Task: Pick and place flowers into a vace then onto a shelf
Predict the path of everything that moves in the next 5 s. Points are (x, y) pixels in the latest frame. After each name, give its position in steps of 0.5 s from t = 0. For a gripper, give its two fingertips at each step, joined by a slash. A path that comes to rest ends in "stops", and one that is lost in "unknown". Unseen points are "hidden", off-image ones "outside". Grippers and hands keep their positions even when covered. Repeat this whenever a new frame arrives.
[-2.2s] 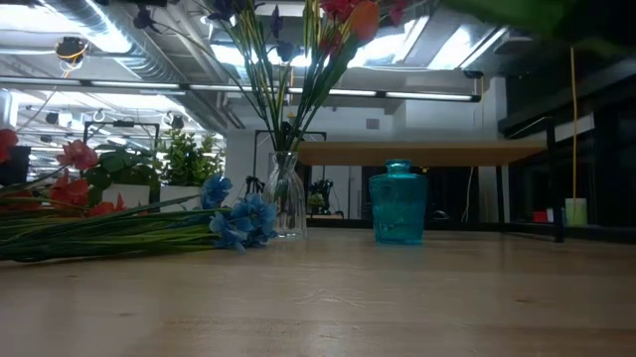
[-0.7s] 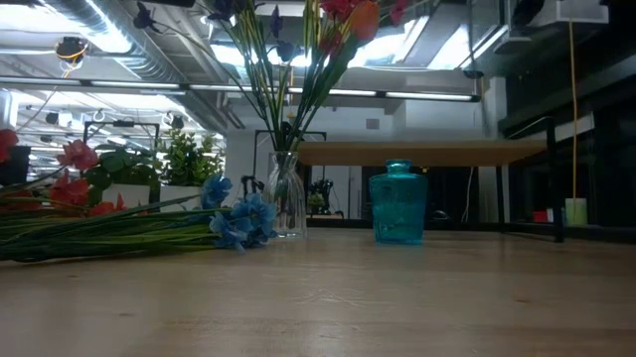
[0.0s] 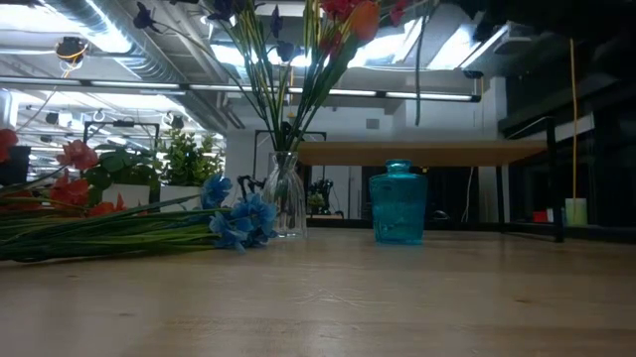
red tulip with green stem: (421, 42) (401, 55) (399, 59) (397, 64) (402, 73) (425, 90) (430, 92) (440, 93) stops
robot's left gripper: outside outside outside outside outside outside outside outside outside outside (183, 2)/outside
robot's right gripper: outside outside (402, 17)/(402, 17) (396, 34)/(396, 35) (393, 45)/(394, 50) (394, 45)/(395, 55) (422, 38)/(418, 51) (454, 32)/(442, 48) (480, 33)/(464, 49) (508, 49)/(488, 66) (541, 85)/(530, 94)

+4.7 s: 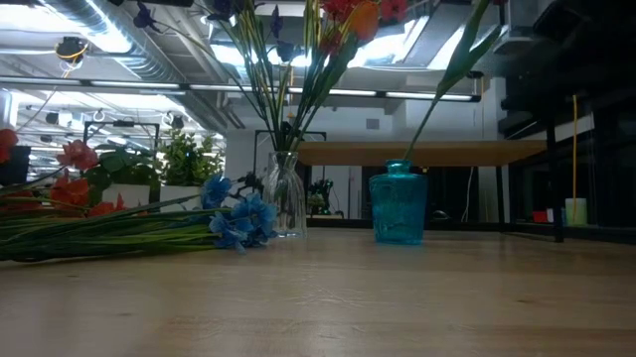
bunch of blue flowers: (139, 228) (139, 228) (139, 228) (139, 228) (139, 228) (139, 228) (138, 229) (138, 229) (143, 229) (176, 223) (265, 147)
robot's left gripper: outside outside (175, 0)/outside (44, 76)/(31, 66) (84, 91)/(64, 80) (41, 182)/(39, 187) (67, 191)/(74, 196) (42, 236)/(49, 249) (34, 266)/(38, 277) (53, 266)/(53, 267) (93, 181)/(92, 180)
robot's right gripper: (522, 81)/(504, 101) (549, 87)/(547, 89) (590, 80)/(588, 81) (604, 72)/(602, 73) stops

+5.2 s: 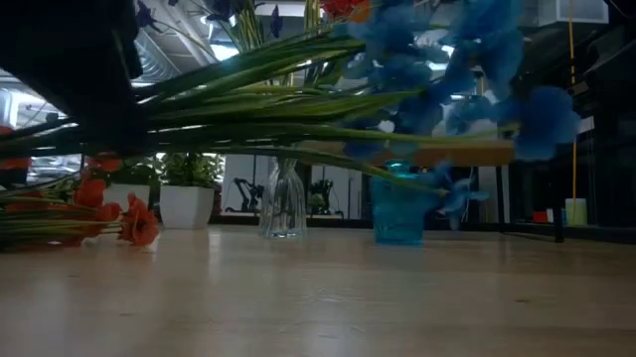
bunch of blue flowers: (313, 99) (260, 35) hidden hidden (444, 38) (465, 31) (471, 30) stops
robot's left gripper: (137, 151)/(136, 149) (245, 75)/(245, 73) outside outside outside outside outside outside outside outside outside
robot's right gripper: (607, 74)/(601, 76) (607, 74)/(601, 76) (607, 74)/(601, 76) (607, 73)/(601, 76) outside outside outside outside outside outside outside

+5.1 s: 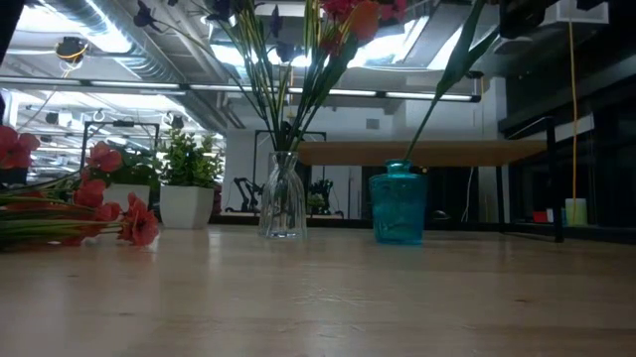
red tulip with green stem: (440, 93) (440, 93) (440, 93) (440, 93) (440, 93) (424, 89) (414, 87) (422, 88) (414, 87) (421, 97) (428, 107)
bunch of blue flowers: (470, 30) (481, 33) (491, 36) (502, 40) (484, 38) (453, 42) (435, 42) (437, 42) (431, 45) (421, 55) (411, 65)
robot's left gripper: outside outside outside outside outside (390, 6)/(390, 6) stops
robot's right gripper: outside outside outside (510, 14)/(510, 15) (482, 63)/(481, 63) (445, 66)/(445, 66) (427, 60)/(427, 60) (427, 55)/(427, 55) (424, 66)/(424, 66) (418, 78)/(417, 78) (403, 104)/(403, 104)

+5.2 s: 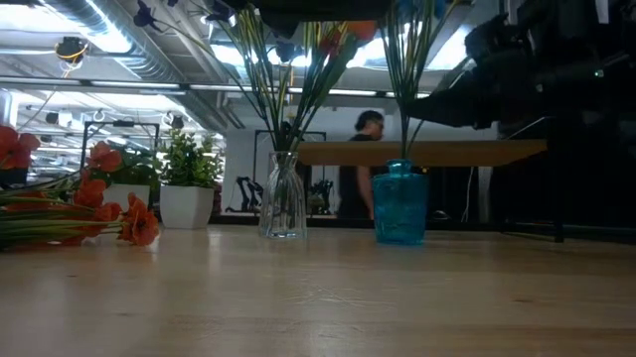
bunch of blue flowers: (407, 69) (411, 81) (410, 89) stops
robot's left gripper: (388, 9)/(388, 8) (388, 9)/(388, 8) (381, 21)/(381, 21) (333, 26)/(332, 25) (171, 76)/(171, 76) outside outside outside outside outside outside
robot's right gripper: (403, 107)/(403, 107) (406, 123)/(404, 124) (411, 138)/(407, 140) (432, 139)/(426, 141) (457, 104)/(456, 104) (460, 119)/(459, 120) (444, 102)/(443, 102) stops

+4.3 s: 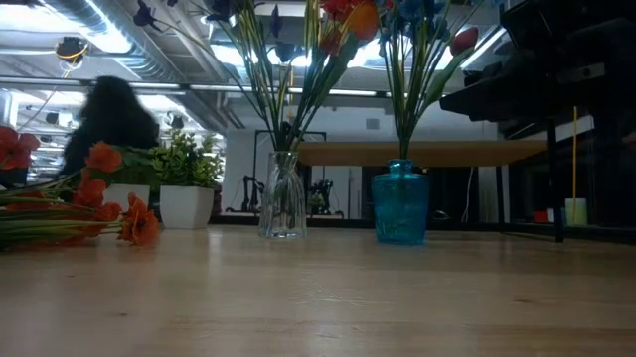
bunch of orange-red flowers: (64, 203) (62, 205) (56, 208) (69, 203) (117, 149) (238, 45) hidden (353, 42) (382, 42) (425, 42) (457, 42)
robot's right gripper: (444, 101)/(443, 101) (444, 99)/(443, 100) (444, 99)/(443, 99) (444, 99)/(443, 100) (446, 86)/(445, 87) (455, 100)/(453, 101) (490, 97)/(489, 97) (515, 55)/(514, 55) (512, 1)/(511, 2) outside outside

